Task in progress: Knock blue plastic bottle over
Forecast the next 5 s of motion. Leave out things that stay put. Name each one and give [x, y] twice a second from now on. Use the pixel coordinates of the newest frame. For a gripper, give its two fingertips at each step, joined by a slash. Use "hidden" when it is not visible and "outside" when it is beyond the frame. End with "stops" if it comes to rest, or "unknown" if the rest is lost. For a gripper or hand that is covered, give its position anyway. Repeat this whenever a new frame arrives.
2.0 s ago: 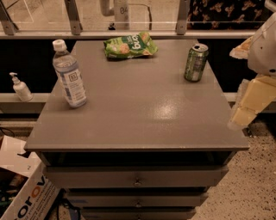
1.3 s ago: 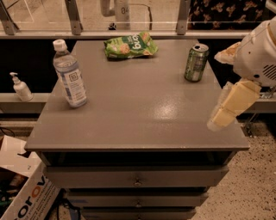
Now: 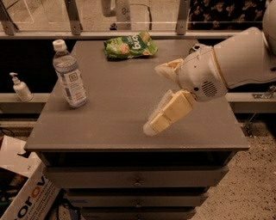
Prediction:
robot gripper with yellow fingers: [148, 131]/[157, 69] [150, 130]/[159, 69] [144, 128]/[155, 71] [120, 124]/[136, 70] [104, 119]/[125, 69] [94, 115]/[118, 66] [87, 111]/[116, 65] [84, 110]/[114, 64] [73, 108]/[104, 64] [59, 105]/[92, 62] [54, 98]/[78, 67]

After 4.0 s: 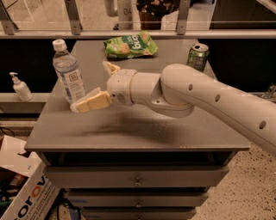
clear plastic water bottle with blue label: [70, 76] [70, 76] [68, 78] [69, 77] [78, 70] [85, 64] [87, 61] [97, 71] [110, 83] [115, 92] [116, 97]
robot gripper with yellow fingers: [73, 108]/[104, 64] [59, 105]/[92, 62] [54, 98]/[78, 67] [57, 89]/[72, 70] [68, 83]/[83, 64] [78, 79]/[89, 58] [84, 78]/[88, 55] [99, 86]/[98, 63] [116, 96]/[110, 73] [123, 104]/[113, 82] [124, 109]/[114, 87]

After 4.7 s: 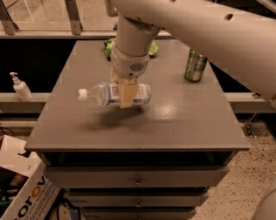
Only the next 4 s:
clear plastic water bottle with blue label: [117, 95] [116, 99] [115, 103] [114, 105] [113, 104] stops
robot gripper with yellow fingers: [125, 106]/[115, 85] [124, 110]/[113, 88] [123, 114]/[111, 92] [123, 116]/[110, 92] [125, 118]/[110, 84] [128, 119]/[109, 77] [127, 116]/[115, 68] [125, 110]/[125, 58] [127, 112]/[137, 59]

